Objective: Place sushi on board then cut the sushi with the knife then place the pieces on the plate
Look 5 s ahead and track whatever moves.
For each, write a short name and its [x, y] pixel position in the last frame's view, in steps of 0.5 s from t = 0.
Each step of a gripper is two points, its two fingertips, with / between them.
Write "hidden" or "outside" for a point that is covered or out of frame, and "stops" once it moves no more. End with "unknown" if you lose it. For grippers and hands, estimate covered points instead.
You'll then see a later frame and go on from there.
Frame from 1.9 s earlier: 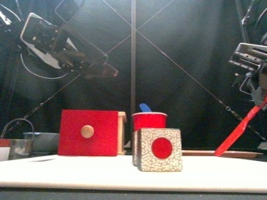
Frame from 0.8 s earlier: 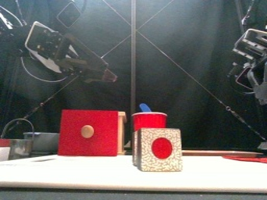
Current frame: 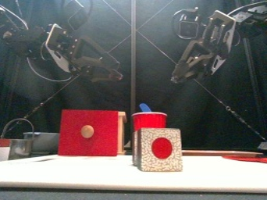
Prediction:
robot's left gripper: [116, 71]/[111, 62] [120, 67]/[116, 57] [121, 68]/[117, 58] [125, 66]/[121, 56] [125, 66]/[121, 56] [107, 72]/[100, 62] [94, 73]/[86, 63] [92, 76]/[85, 66] [92, 77]/[85, 67] stops
robot's right gripper: [176, 66]/[174, 78] [174, 50]/[174, 65] [205, 41]/[210, 57] [199, 52]/[199, 65] [167, 66]/[163, 82] [149, 84]/[146, 103] [139, 113]/[137, 125] [142, 116]/[138, 127] [141, 119]/[137, 130] stops

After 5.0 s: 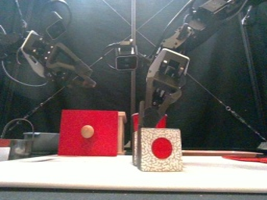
sushi piece with red centre: hidden hidden [179, 131] [190, 130] [196, 136] [189, 141] [185, 143] [184, 147] [184, 149] stops
robot's left gripper: [91, 79]/[85, 69] [89, 83]/[83, 73] [88, 83]/[82, 73] [87, 85]/[81, 75] [86, 86]/[79, 77] [85, 87]/[77, 78] [79, 93]/[70, 85] [76, 91]/[66, 83] [78, 87]/[69, 78] [90, 73]/[84, 62] [91, 72]/[86, 61]
robot's right gripper: [143, 119]/[138, 129] [143, 127]/[138, 136] [150, 121]/[148, 128] [193, 117]/[196, 124] [185, 128]/[194, 132] [182, 136]/[193, 138] [174, 137]/[187, 140] [175, 136]/[194, 138] [176, 104]/[187, 112] [149, 111]/[152, 120] [157, 118]/[157, 126]

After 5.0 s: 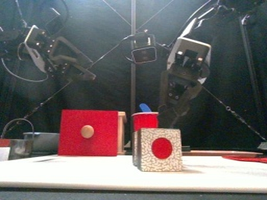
sushi piece with green centre: [150, 148] [150, 148] [149, 148] [143, 148] [133, 148] [128, 148] [129, 148] [136, 148] [162, 139] [192, 127] [199, 126]
robot's left gripper: [91, 73]/[86, 61] [91, 74]/[87, 64] [92, 75]/[87, 64] [92, 75]/[87, 64] [90, 77]/[86, 66] [89, 79]/[85, 68] [89, 79]/[85, 68] [89, 80]/[85, 70] [88, 81]/[84, 71] stops
robot's right gripper: [158, 118]/[157, 126] [167, 111]/[164, 121] [159, 112]/[157, 122] [156, 118]/[154, 126] [151, 127]/[151, 132] [144, 125]/[145, 132] [142, 128]/[143, 131] [150, 130]/[150, 132] [163, 110]/[163, 112] [197, 116]/[198, 117] [200, 120]/[206, 122]

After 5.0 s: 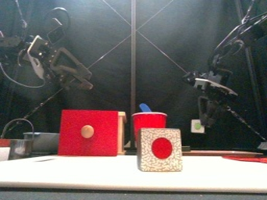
sushi piece with green centre: [199, 126] [197, 144] [197, 144] [199, 147] stops
sushi piece with green centre: hidden hidden hidden hidden hidden hidden hidden hidden hidden [209, 120] [213, 126]
robot's left gripper: [88, 82]/[85, 72] [86, 85]/[82, 76] [84, 86]/[80, 77] [84, 87]/[79, 78] [89, 80]/[85, 70] [89, 81]/[87, 70] [89, 81]/[87, 70] [90, 80]/[88, 70] [90, 81]/[88, 70] [88, 83]/[86, 73] [87, 84]/[84, 75]
robot's right gripper: [200, 120]/[206, 122] [196, 138]/[204, 139] [193, 138]/[206, 140] [196, 128]/[209, 130] [168, 98]/[165, 106] [153, 101]/[148, 106] [153, 104]/[148, 110] [158, 125]/[151, 126] [153, 128]/[148, 129] [188, 110]/[187, 112] [216, 123]/[225, 125]

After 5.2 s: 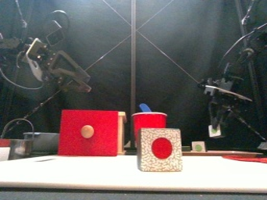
sushi piece with green centre: [217, 131] [214, 146] stops
sushi piece with red centre: [160, 149] [160, 149] [160, 149] [160, 149] [160, 149] [160, 149] [151, 150] [115, 150] stops
robot's left gripper: [87, 84]/[83, 75] [85, 86]/[81, 77] [84, 87]/[80, 78] [83, 87]/[79, 78] [84, 87]/[81, 78] [86, 86]/[83, 77] [86, 87]/[84, 78] [84, 89]/[82, 81] [83, 90]/[82, 82] [81, 93]/[78, 86] [80, 93]/[78, 86]
robot's right gripper: [210, 125]/[221, 129] [206, 141]/[219, 144] [200, 140]/[217, 144] [200, 121]/[217, 126] [183, 78]/[180, 96] [155, 83]/[147, 109] [162, 130]/[156, 139] [159, 115]/[157, 120] [128, 69]/[137, 97] [97, 79]/[127, 115] [96, 99]/[130, 126]

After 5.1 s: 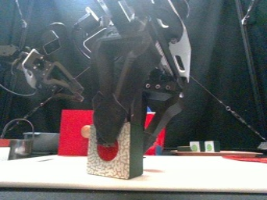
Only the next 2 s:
sushi piece with red centre: [115, 150] [174, 142] [210, 119] [228, 133] [231, 145]
robot's right gripper: [98, 108]/[131, 132] [150, 124]/[162, 129] [200, 116]/[210, 117] [220, 134]/[232, 134] [221, 147]/[237, 148]

